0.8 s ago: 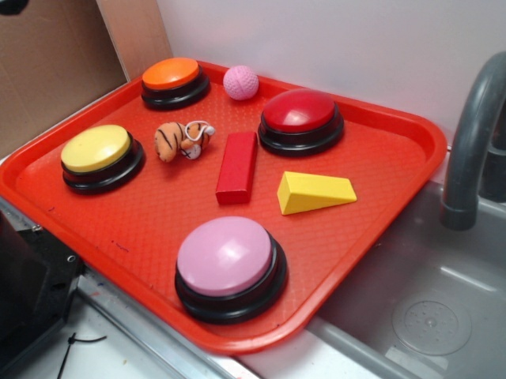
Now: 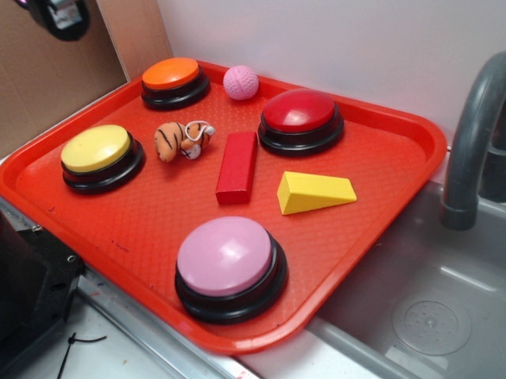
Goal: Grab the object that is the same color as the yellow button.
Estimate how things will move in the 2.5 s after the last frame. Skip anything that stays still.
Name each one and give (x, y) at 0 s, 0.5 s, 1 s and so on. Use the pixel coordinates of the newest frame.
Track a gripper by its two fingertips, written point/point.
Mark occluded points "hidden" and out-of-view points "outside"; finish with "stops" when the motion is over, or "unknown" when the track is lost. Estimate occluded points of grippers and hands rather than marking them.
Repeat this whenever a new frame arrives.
yellow wedge block: (314, 192) (314, 192) (314, 192) (314, 192) (315, 194) (287, 179)
robot's right gripper: (41, 16)/(72, 39) (192, 78)/(212, 111) (270, 137)/(288, 174) (290, 171)/(308, 210) (299, 190)/(316, 226) (280, 192)/(297, 220)

